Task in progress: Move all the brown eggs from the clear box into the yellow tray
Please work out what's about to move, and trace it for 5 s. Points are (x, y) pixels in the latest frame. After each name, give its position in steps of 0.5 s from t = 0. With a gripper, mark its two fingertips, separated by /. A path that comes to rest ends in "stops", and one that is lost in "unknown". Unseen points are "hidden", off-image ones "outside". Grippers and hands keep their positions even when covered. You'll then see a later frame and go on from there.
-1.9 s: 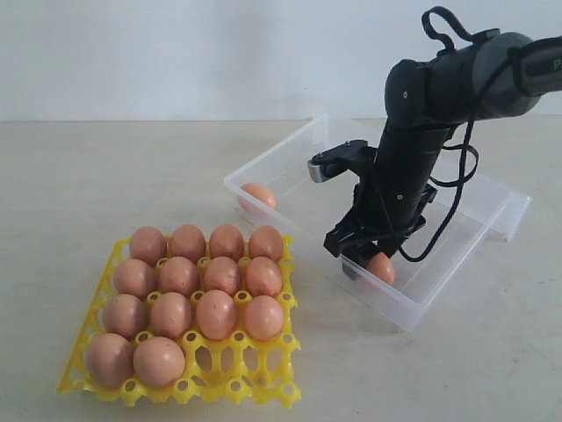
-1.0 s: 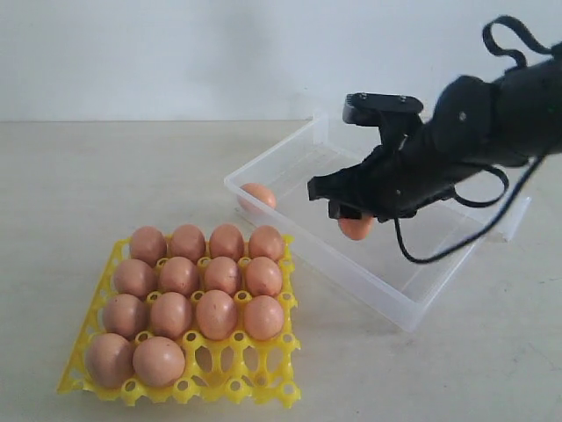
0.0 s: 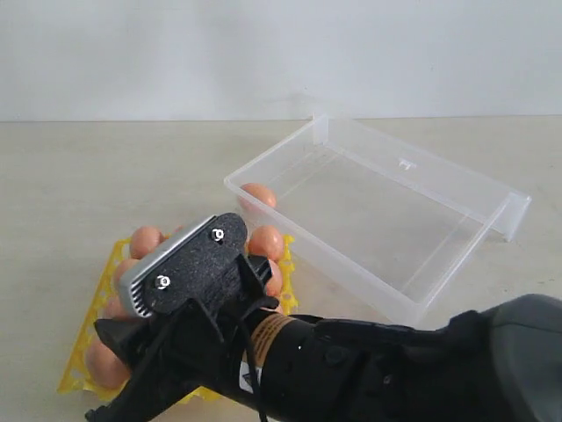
brown egg: hidden hidden (191, 348) hidden hidden hidden (212, 360) stops
robot's right gripper: (102, 331)/(144, 293) (96, 253)/(131, 232) (143, 395)/(166, 353) (168, 361)/(191, 323) (172, 361)/(196, 324) (164, 373)/(202, 313) (153, 281)/(166, 273) (296, 165)/(324, 133) (366, 187)/(399, 169) (313, 164)/(340, 144) (277, 168)/(301, 151)

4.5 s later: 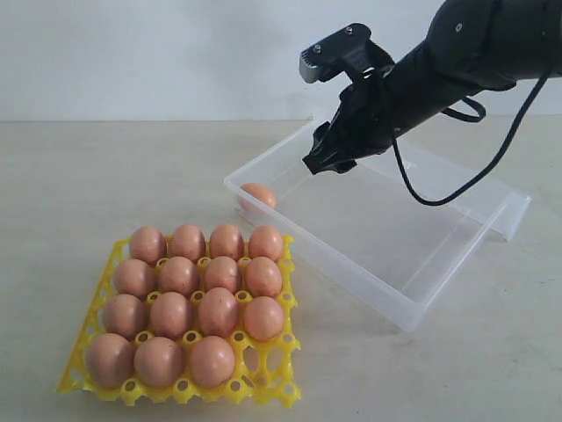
brown egg: (256, 199) (256, 198) (256, 198) (256, 197) (262, 197) (267, 189) (268, 177) (275, 153) (350, 138) (402, 154) (319, 233)
robot's right gripper: (313, 164)/(340, 144) (277, 168)/(301, 151) (271, 189)/(290, 170) (261, 200)/(282, 183) (246, 184)/(272, 175) (248, 200)/(273, 192) (253, 193)/(274, 187) (251, 143)/(277, 144) (320, 145)/(349, 147) (419, 142)/(457, 139) (317, 311)/(342, 278)

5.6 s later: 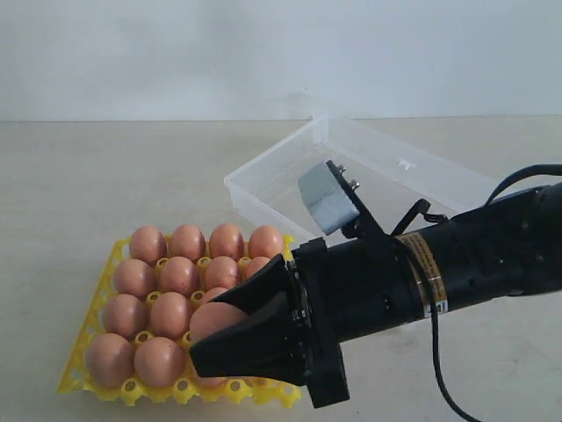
brown egg: (220, 328) (228, 334) (236, 339) (245, 345) (246, 338) (247, 332) (249, 331) (257, 349) (262, 360) stops
robot's right gripper: (194, 356)/(204, 321) (225, 348)/(234, 306) (237, 347)/(255, 315) (225, 368)/(238, 331) (225, 332)/(242, 300) (225, 331)/(242, 300) (227, 349)/(243, 317) (210, 288)/(219, 278) (351, 103)/(351, 102) outside outside

